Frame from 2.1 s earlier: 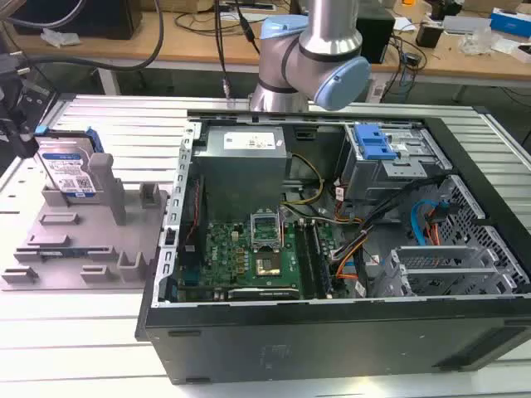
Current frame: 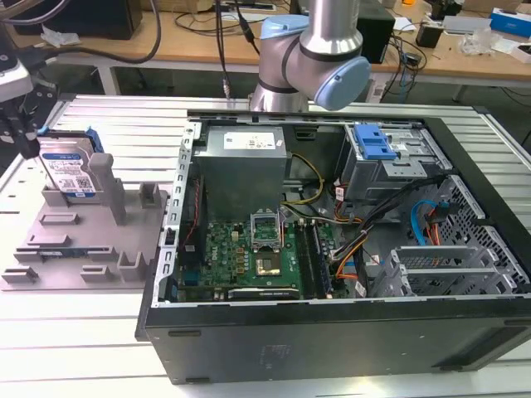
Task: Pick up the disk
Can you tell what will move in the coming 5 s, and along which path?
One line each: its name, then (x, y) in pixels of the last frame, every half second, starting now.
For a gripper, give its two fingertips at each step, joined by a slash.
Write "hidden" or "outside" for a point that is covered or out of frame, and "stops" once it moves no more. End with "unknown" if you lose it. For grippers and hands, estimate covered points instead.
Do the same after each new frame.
black robot gripper: (35, 154)/(27, 158) (38, 154)/(30, 158) (45, 152)/(25, 160) (55, 149)/(14, 163) (57, 148)/(12, 165) (56, 148)/(13, 166) (54, 148)/(14, 167) (52, 147)/(15, 168) (50, 146)/(17, 169) (48, 145)/(19, 170) (46, 144)/(20, 171)

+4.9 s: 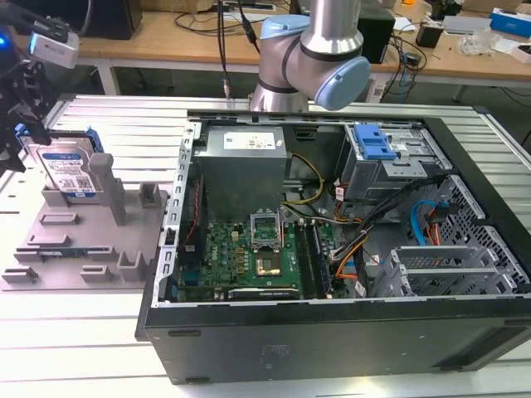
black robot gripper: (46, 144)/(20, 171) (45, 145)/(21, 172) (44, 145)/(22, 171) (47, 143)/(27, 170) (51, 136)/(32, 162) (55, 126)/(38, 151) (56, 116)/(39, 140) (45, 115)/(29, 137) (39, 118)/(24, 139) stops

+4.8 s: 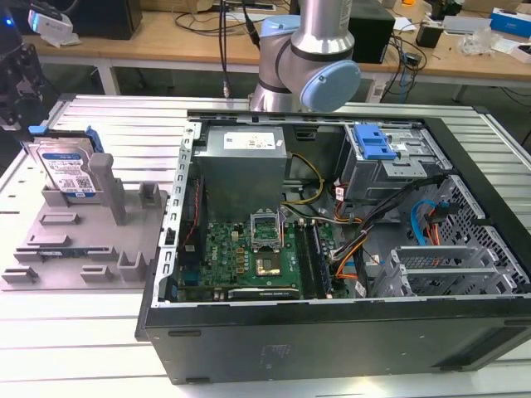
black robot gripper: (41, 119)/(27, 141) (42, 121)/(28, 143) (45, 124)/(29, 145) (46, 127)/(31, 149) (47, 130)/(32, 151) (48, 132)/(33, 153) (49, 134)/(34, 155) (50, 137)/(36, 158) (49, 139)/(37, 158) (47, 142)/(38, 158) (46, 144)/(39, 158)

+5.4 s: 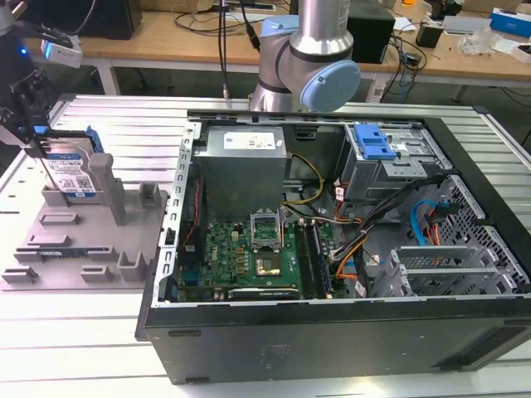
hard disk in blue caddy: (70, 167) (70, 167) (70, 167) (70, 167) (70, 167) (70, 167) (69, 166) (69, 164) (68, 163) (62, 150) (52, 131)
black robot gripper: (46, 145)/(39, 158) (46, 145)/(39, 158) (46, 145)/(39, 158) (46, 146)/(39, 158) (46, 146)/(39, 158) (46, 146)/(40, 158) (45, 144)/(39, 156) (45, 142)/(39, 154) (44, 140)/(38, 152) (36, 125)/(30, 137) (24, 102)/(17, 113)

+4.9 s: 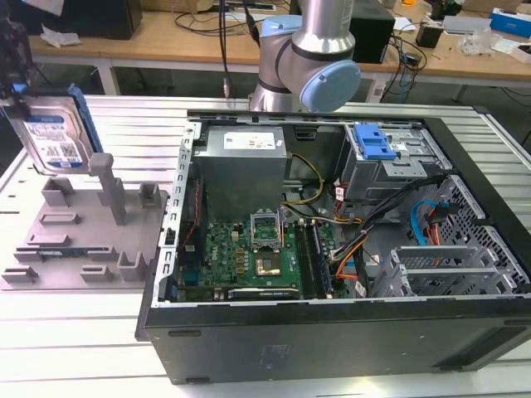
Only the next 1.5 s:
hard disk in blue caddy: (54, 134) (46, 117) (36, 97) (26, 75)
black robot gripper: (26, 105)/(19, 117) (16, 88)/(10, 99) outside outside

